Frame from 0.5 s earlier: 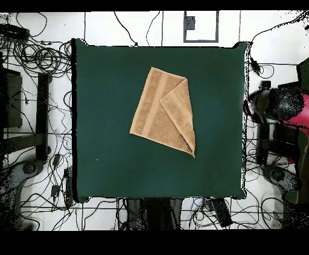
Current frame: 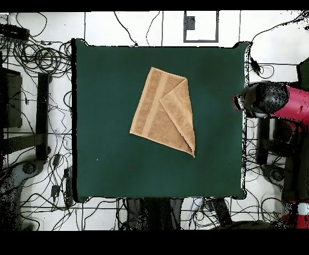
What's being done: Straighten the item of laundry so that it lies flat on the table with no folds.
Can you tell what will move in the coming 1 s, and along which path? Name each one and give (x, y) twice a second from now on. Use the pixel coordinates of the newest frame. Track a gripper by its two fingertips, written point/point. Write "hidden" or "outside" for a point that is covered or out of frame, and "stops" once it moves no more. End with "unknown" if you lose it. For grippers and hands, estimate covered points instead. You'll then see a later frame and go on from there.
gripper: (244, 101)/(244, 101) (241, 102)/(241, 102) (238, 103)/(238, 103)

